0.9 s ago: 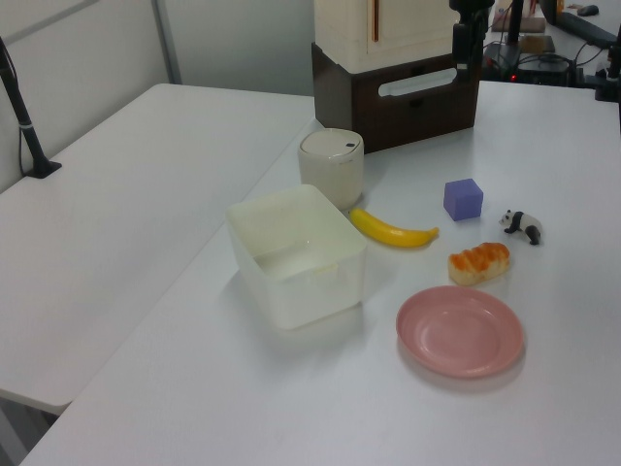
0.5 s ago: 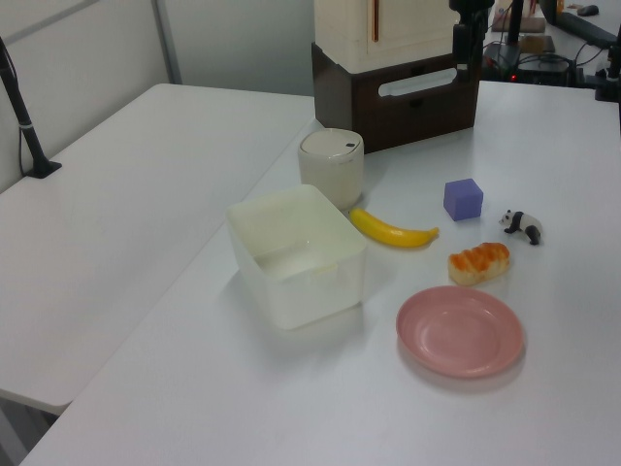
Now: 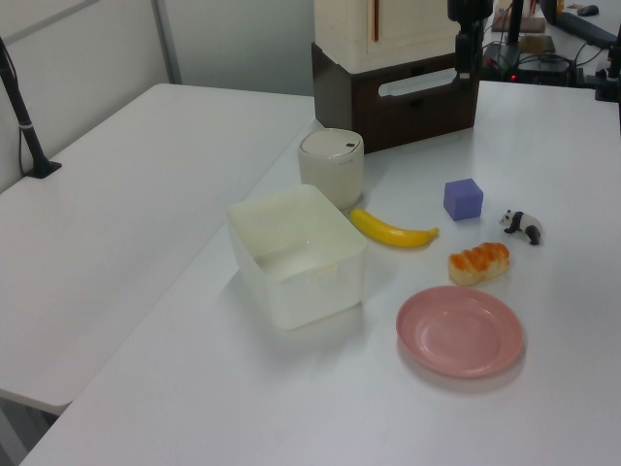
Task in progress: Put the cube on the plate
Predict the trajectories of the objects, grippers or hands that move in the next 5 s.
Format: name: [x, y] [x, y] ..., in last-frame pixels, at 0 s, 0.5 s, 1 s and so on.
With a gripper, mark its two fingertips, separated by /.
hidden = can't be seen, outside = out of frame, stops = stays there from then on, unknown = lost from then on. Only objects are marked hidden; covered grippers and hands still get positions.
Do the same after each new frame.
purple cube: [463, 199] [463, 199] [463, 199] [463, 199] [463, 199] [457, 197] [453, 233] [466, 278] [445, 306] stops
gripper: [475, 70]/[467, 89] [480, 93]/[479, 112] [479, 125]/[487, 145] [466, 170]/[479, 190] [462, 190]/[473, 206] [455, 189]/[466, 202] [448, 219]/[462, 237] [462, 266]/[480, 288] [453, 262]/[479, 299] [427, 206]/[441, 239] [433, 120]/[430, 149]

